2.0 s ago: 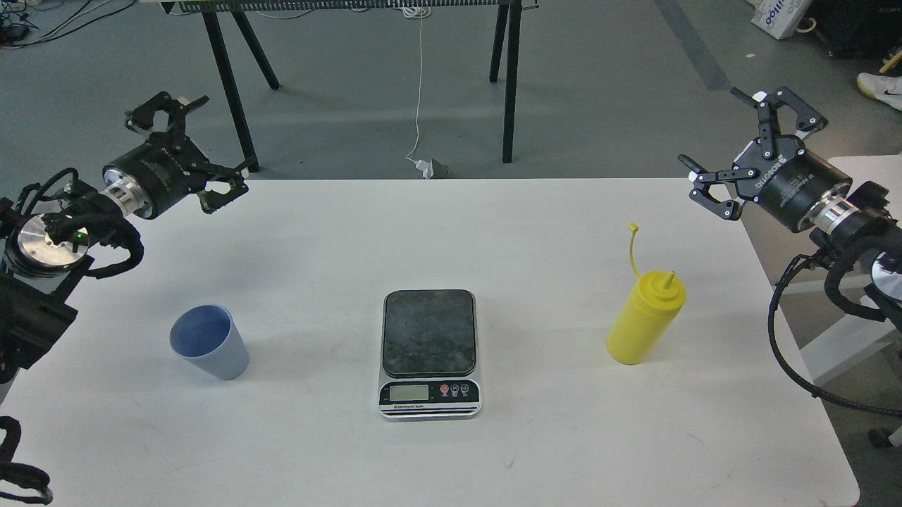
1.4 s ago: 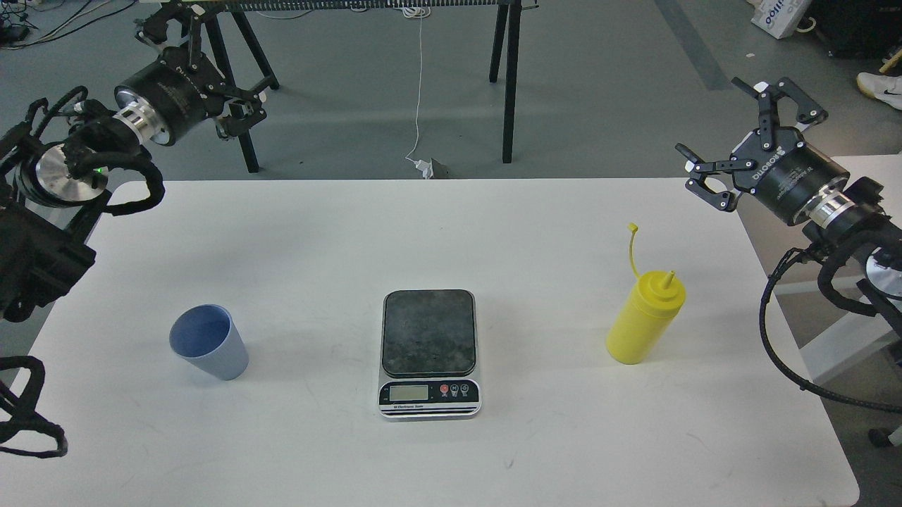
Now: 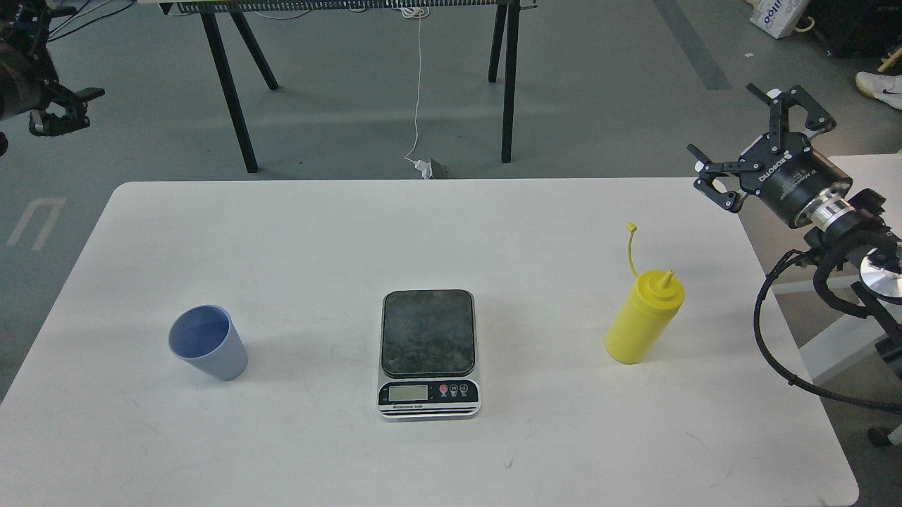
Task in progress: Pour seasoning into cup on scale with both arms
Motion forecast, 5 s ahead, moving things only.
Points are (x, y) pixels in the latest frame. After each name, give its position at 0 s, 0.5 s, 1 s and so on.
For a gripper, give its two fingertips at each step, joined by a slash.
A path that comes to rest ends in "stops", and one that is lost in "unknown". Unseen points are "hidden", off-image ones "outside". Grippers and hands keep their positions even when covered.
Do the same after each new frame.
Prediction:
blue plastic cup: (210, 342) (210, 342) (210, 342) (210, 342) (210, 342) (210, 342) (210, 342) (210, 342) (210, 342) (210, 342) (267, 299)
robot's left gripper: (64, 21)/(88, 94) (7, 56)/(7, 125) outside outside/(38, 37) (159, 174)/(104, 170) (214, 266)/(172, 233) (194, 311)/(153, 276) (202, 344)/(164, 310) (201, 339)/(178, 319) (200, 335)/(200, 335) (226, 258)/(226, 258)
robot's right gripper: (752, 86)/(696, 140) (747, 96)/(693, 149) (746, 104)/(692, 157) (745, 112)/(692, 164) (739, 118)/(687, 169) (739, 120)/(687, 171) (730, 128)/(680, 178) (731, 128)/(681, 178) (731, 133)/(681, 183) stops

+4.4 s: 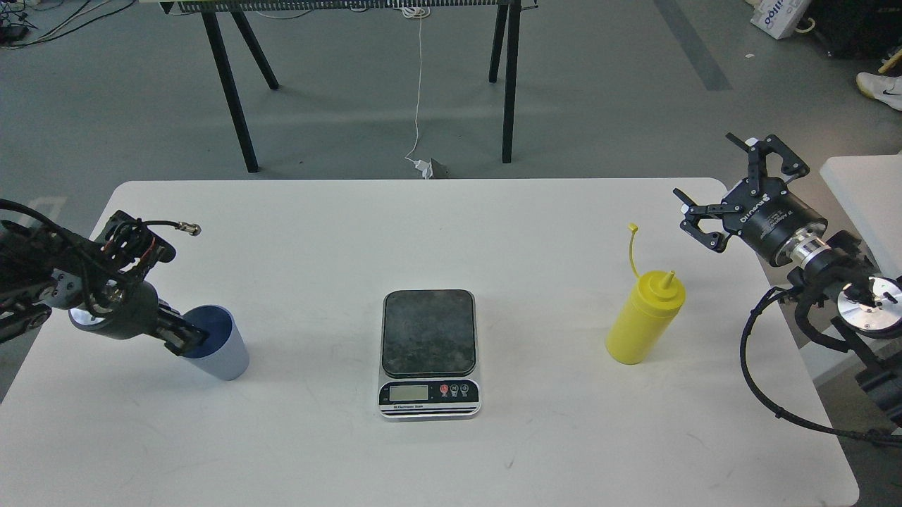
blue plastic cup: (210, 342) (255, 308) (344, 271) (386, 299) (426, 326) (433, 321) (441, 318) stops
robot's left gripper: (200, 336)/(199, 335) (214, 274)/(214, 274) (389, 263)/(389, 263) (428, 295)/(427, 292) (422, 317)/(416, 304) (436, 301)/(412, 265) (382, 129)/(342, 133) (320, 117)/(292, 146) (317, 140)/(291, 170) (316, 150)/(289, 179) (315, 152)/(288, 181)
robot's right gripper: (731, 136)/(681, 185) (731, 138)/(681, 188) (725, 132)/(674, 182) (728, 135)/(678, 184) (727, 138)/(678, 187) (724, 139)/(675, 188) (736, 83)/(683, 140) (819, 210)/(762, 247) (757, 339)/(711, 372) (701, 328)/(658, 360) (669, 330)/(629, 362)

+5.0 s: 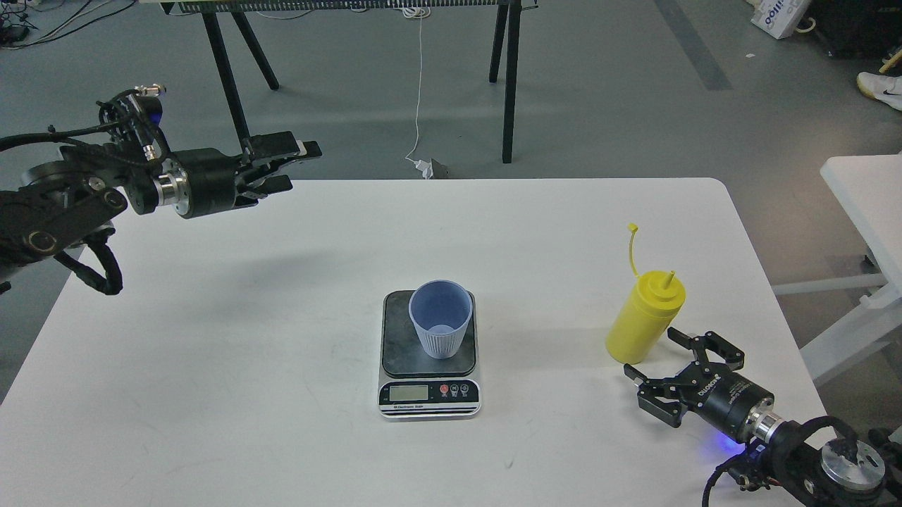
yellow squeeze bottle: (645, 317) (645, 317) (657, 248) (623, 142) (490, 121) (441, 147) (431, 161) (422, 174) (434, 125) hidden (663, 202)
robot's left gripper: (315, 152)/(288, 181) (314, 157)/(287, 186) (307, 156)/(280, 186) (265, 130)/(256, 173) (206, 144)/(219, 194) (210, 162)/(223, 211) (208, 168)/(220, 217) (210, 171)/(222, 220) (209, 174)/(220, 223) (181, 171)/(192, 221) (176, 174)/(187, 224)
robot's right gripper: (669, 330)/(629, 362) (657, 313)/(618, 344) (619, 324)/(618, 325) (620, 126)/(620, 128) (500, 74)/(501, 75) (421, 112)/(422, 112) (398, 131)/(400, 131) (400, 142)/(401, 142) (451, 40)/(452, 41) outside (641, 218)/(639, 220)

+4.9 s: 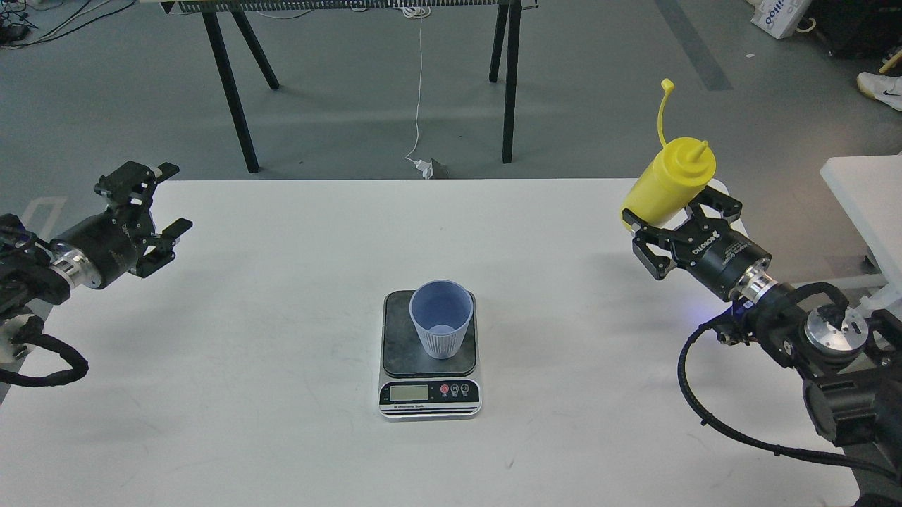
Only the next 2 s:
yellow squeeze bottle: (668, 184) (636, 291) (630, 298) (625, 304) (622, 307)
robot's left gripper: (173, 172)/(184, 221) (181, 177)/(192, 226) (183, 178)/(193, 227) (184, 175)/(194, 224) (205, 171)/(216, 220)
robot's right gripper: (644, 191)/(642, 192) (619, 294)/(606, 302) (638, 301)/(596, 328) (663, 313)/(620, 346) (747, 236)/(696, 275)

